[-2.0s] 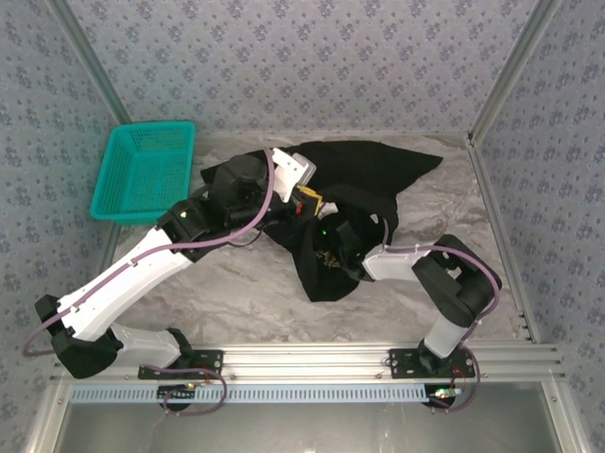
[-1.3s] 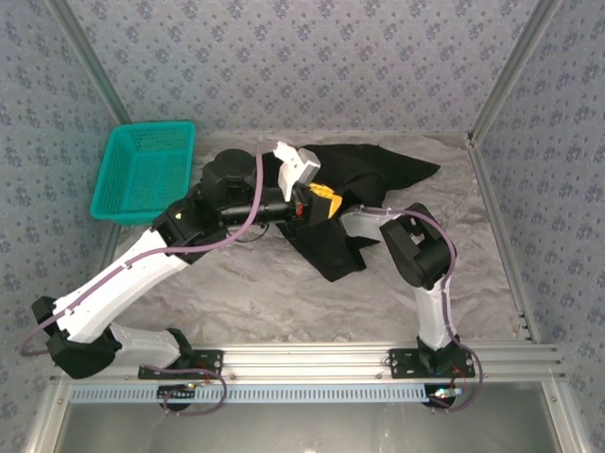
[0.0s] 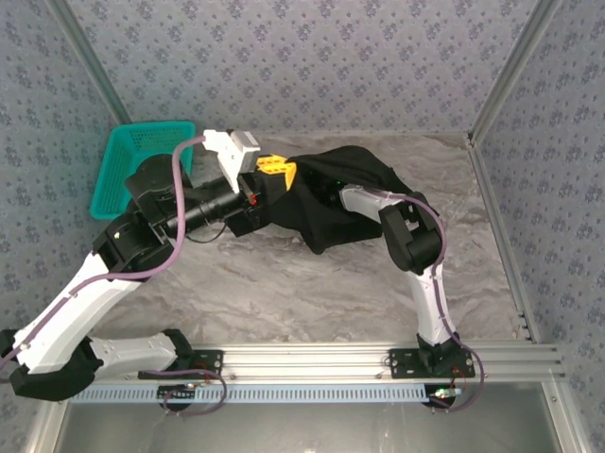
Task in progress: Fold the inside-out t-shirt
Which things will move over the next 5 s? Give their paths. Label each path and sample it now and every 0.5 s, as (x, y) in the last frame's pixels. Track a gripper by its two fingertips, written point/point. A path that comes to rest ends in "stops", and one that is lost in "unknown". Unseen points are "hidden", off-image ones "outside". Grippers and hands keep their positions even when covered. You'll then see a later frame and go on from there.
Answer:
black t-shirt with floral print: (331, 196) (322, 199) (314, 203) (305, 206) (311, 215) (317, 224) (322, 219) (327, 215) (332, 202) (339, 182) (338, 187)
robot's left gripper: (294, 166)/(294, 166) (251, 129)/(251, 129) (211, 123)/(211, 123) (241, 124)/(241, 124) (200, 138)/(200, 138) (246, 183)/(246, 183) (249, 185)/(249, 185) (259, 181)/(284, 186) (342, 226)/(345, 230) (340, 257)/(345, 267) (314, 168)/(336, 182)
robot's right gripper: (329, 203)/(337, 203) (336, 214)/(336, 214) (333, 217)/(333, 217) (298, 229)/(298, 229) (317, 228)/(317, 228) (327, 190)/(327, 190) (321, 146)/(322, 146) (324, 146)/(325, 146) (334, 138)/(335, 138) (348, 91)/(348, 92) (331, 128)/(331, 128)

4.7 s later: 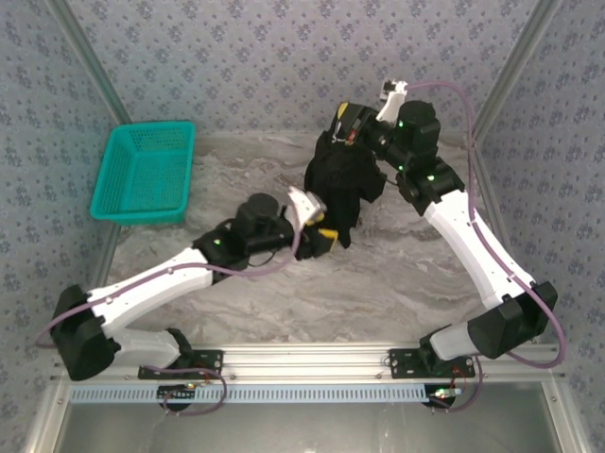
black t-shirt with floral print: (341, 179) (337, 192) (334, 203) (337, 186) (333, 169) (316, 193) (304, 213) (301, 219) (298, 220) (297, 224) (310, 219)
robot's left gripper: (323, 218)/(336, 235) (316, 167)/(337, 179) (331, 200)/(331, 200) (330, 244)/(334, 251) (314, 231)/(330, 251) (304, 161)/(326, 168) (288, 183)/(292, 184) (268, 189)/(294, 195) (281, 178)/(282, 178) (288, 190)/(289, 191) (288, 192)/(289, 193)
robot's right gripper: (342, 107)/(342, 108) (329, 129)/(330, 130) (335, 127)/(336, 128) (343, 98)/(343, 99) (345, 83)/(345, 84) (313, 106)/(313, 106) (291, 135)/(291, 135) (280, 158)/(280, 158) (298, 167)/(311, 162) (322, 204)/(344, 201) (322, 188)/(322, 188)

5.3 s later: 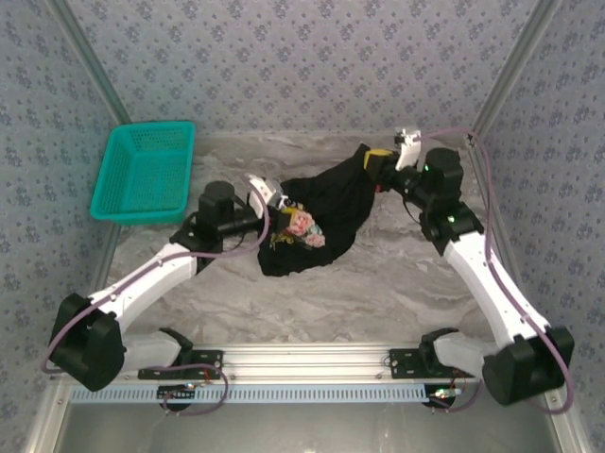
black t-shirt with floral print: (320, 215) (326, 242) (320, 241) (320, 241) (325, 231) (324, 225) (318, 221) (312, 217) (317, 185) (270, 151) (212, 137)
robot's left gripper: (292, 207)/(295, 211) (269, 242)/(288, 259) (308, 208)/(326, 229) (329, 215)/(337, 225) (344, 202)/(344, 202) (315, 143)/(315, 143) (303, 141)/(303, 141) (303, 141)/(303, 141) (260, 106)/(260, 106) (191, 30)/(191, 30) outside
robot's right gripper: (366, 154)/(367, 154) (376, 212)/(376, 212) (372, 208)/(372, 208) (372, 208)/(373, 208) (375, 203)/(375, 203) (364, 138)/(380, 138) (318, 222)/(332, 215) (314, 215)/(319, 213) (374, 126)/(374, 126) (354, 102)/(354, 101) (321, 110)/(322, 110)

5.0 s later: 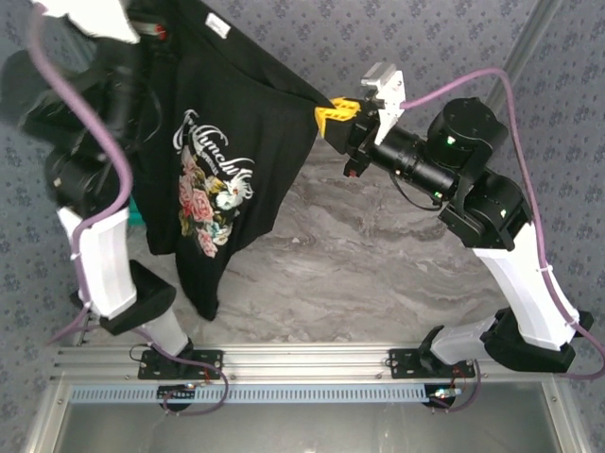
black t-shirt with floral print: (212, 137) (262, 181) (313, 224) (322, 231) (318, 227) (296, 215) (294, 215) (290, 213) stops
robot's left gripper: outside (331, 116)/(342, 121) (321, 133)/(347, 144) (276, 228)/(302, 237) (248, 233)/(259, 234) (222, 207)/(244, 205) (340, 236)/(358, 251) (349, 231)/(349, 231) (333, 209)/(333, 209) (317, 218)/(318, 218) (302, 211)/(319, 217)
robot's right gripper: (321, 110)/(321, 110) (398, 184)/(399, 184) (406, 199)/(422, 203) (378, 210)/(400, 213) (399, 209)/(404, 210) (380, 199)/(383, 201) (393, 210)/(407, 217) (386, 222)/(404, 231) (373, 217)/(390, 226) (368, 230)/(381, 235) (369, 225)/(370, 226)

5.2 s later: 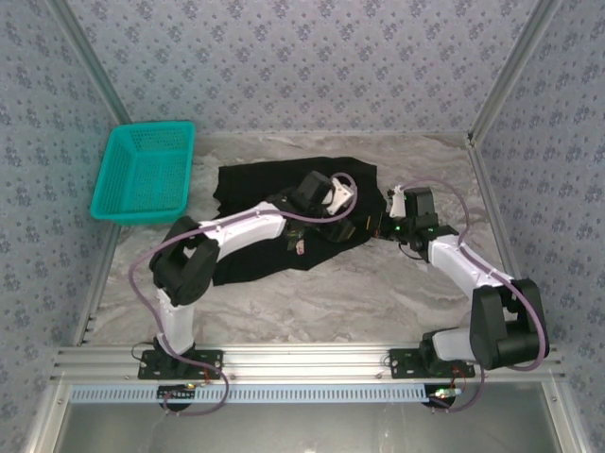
black t-shirt with floral print: (289, 216) (289, 224) (288, 231) (289, 233) (290, 234) (294, 237) (297, 240) stops
robot's left gripper: (333, 215)/(348, 227) (351, 218)/(351, 218) (328, 213)/(328, 213) (324, 203)/(324, 203) (328, 207)/(328, 207) (308, 197)/(308, 197) (295, 193)/(303, 193) (316, 220)/(331, 227) (340, 227)/(341, 228) (332, 203)/(332, 203) (330, 207)/(330, 207)
robot's right gripper: (369, 223)/(370, 223) (376, 230)/(377, 230) (363, 227)/(364, 227) (356, 240)/(372, 238) (333, 235)/(348, 233) (351, 223)/(352, 223) (357, 224)/(357, 224) (355, 223)/(356, 223) (357, 225)/(358, 225) (372, 218)/(380, 218) (358, 227)/(373, 220)

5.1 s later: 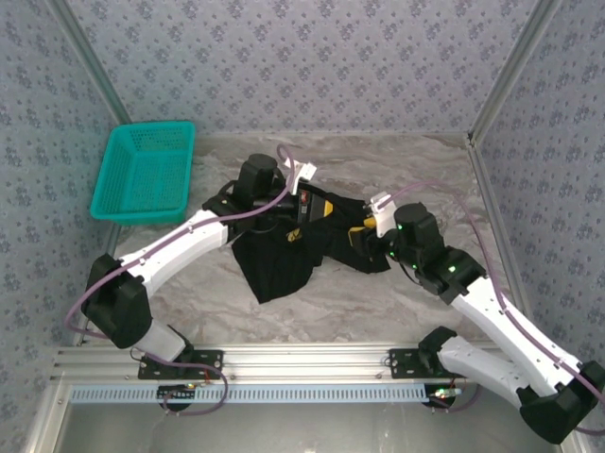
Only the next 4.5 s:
robot's left gripper: (331, 208)/(331, 208) (332, 211)/(332, 211) (327, 205)/(327, 205) (320, 203)/(325, 203) (311, 221)/(325, 226) (332, 242)/(347, 254) (330, 240)/(330, 240) (314, 213)/(314, 213) (318, 217)/(318, 217) (318, 219)/(318, 219)
robot's right gripper: (353, 230)/(366, 223) (348, 222)/(355, 218) (357, 216)/(357, 216) (360, 208)/(360, 208) (361, 203)/(361, 203) (360, 201)/(360, 201) (368, 201)/(368, 201) (367, 206)/(377, 205) (336, 227)/(347, 222) (323, 230)/(337, 220)

